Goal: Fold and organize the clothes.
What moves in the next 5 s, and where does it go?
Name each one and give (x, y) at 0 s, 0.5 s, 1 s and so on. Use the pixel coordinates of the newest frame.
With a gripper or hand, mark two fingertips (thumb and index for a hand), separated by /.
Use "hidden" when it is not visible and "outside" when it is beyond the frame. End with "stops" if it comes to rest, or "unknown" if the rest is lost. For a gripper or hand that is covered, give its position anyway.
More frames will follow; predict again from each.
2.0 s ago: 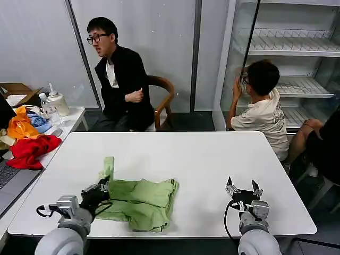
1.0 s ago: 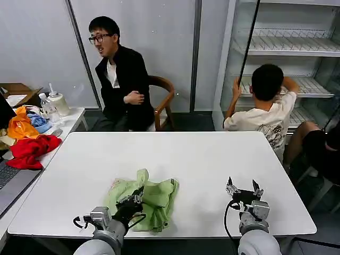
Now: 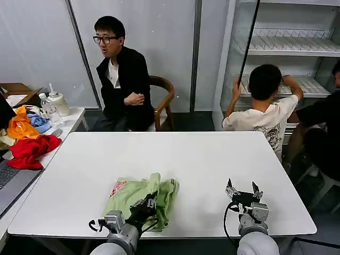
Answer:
green shirt: (142, 203) (142, 204) (142, 204) (142, 204) (142, 204) (143, 204) (143, 204) (143, 204) (139, 202) (119, 194) (96, 182)
hand on the right: (240, 86)/(237, 77) (240, 86)/(237, 77) (239, 87)/(236, 80) (238, 108)/(234, 109) (284, 98)/(278, 101) outside outside outside (255, 50)/(253, 47) (257, 73)/(255, 73) (259, 87)/(257, 89)
robot's left gripper: (145, 192)/(164, 191) (144, 180)/(162, 178) (111, 175)/(131, 174) (92, 183)/(112, 182) (96, 194)/(114, 192) (102, 200)/(120, 196) (116, 200)/(116, 200) (116, 201)/(116, 201) (113, 200)/(113, 200) (95, 188)/(95, 188) (66, 168)/(66, 168)

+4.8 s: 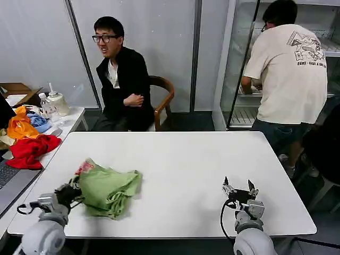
green shirt: (107, 189) (81, 174) (66, 161) (93, 174) (120, 181) (138, 180) (149, 180) (155, 183) stops
hand on the right: (259, 88)/(256, 89) (259, 87)/(257, 89) (259, 87)/(256, 88) (259, 87)/(256, 89) (254, 91)/(251, 95) (253, 91)/(250, 95) (253, 91)/(250, 95) (253, 91)/(250, 95) (257, 86)/(255, 90) (259, 84)/(258, 88) (258, 84)/(257, 88)
robot's left gripper: (78, 176)/(78, 176) (51, 155)/(52, 155) (50, 138)/(50, 138) (100, 158)/(100, 158) (139, 168)/(140, 167) (158, 168)/(159, 168) (163, 172)/(180, 169) (165, 167)/(181, 164) (139, 160)/(157, 159) (94, 148)/(115, 147) (64, 147)/(86, 145)
robot's right gripper: (227, 178)/(246, 180) (227, 178)/(246, 180) (226, 178)/(245, 180) (226, 178)/(245, 180) (227, 179)/(246, 182) (227, 179)/(247, 182) (228, 178)/(247, 181) (225, 178)/(244, 180) (224, 173)/(244, 174) (224, 157)/(243, 158) (222, 144)/(242, 144)

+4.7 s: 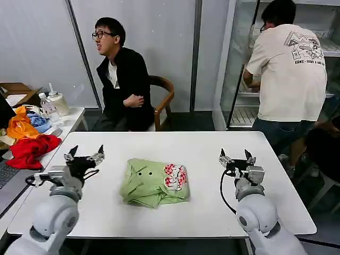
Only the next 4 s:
hand on the left: (139, 96)/(143, 97) (139, 95)/(142, 97) (138, 95)/(142, 98) (137, 96)/(141, 98) (135, 97)/(139, 98) (135, 96)/(139, 98) (140, 93)/(143, 95) (144, 89)/(147, 91) (147, 87)/(150, 89)
hand on the right: (259, 83)/(258, 88) (257, 84)/(256, 88) (255, 84)/(254, 89) (255, 84)/(253, 89) (257, 84)/(254, 89) (255, 85)/(253, 90) (254, 87)/(251, 92) (252, 89)/(249, 94) (251, 91)/(248, 96)
robot's left gripper: (81, 145)/(102, 145) (61, 147)/(84, 145) (58, 151)/(80, 149) (56, 153)/(78, 150) (58, 154)/(80, 151) (59, 154)/(81, 151) (60, 154)/(81, 151) stops
robot's right gripper: (223, 151)/(243, 151) (221, 144)/(240, 144) (222, 147)/(241, 147) stops

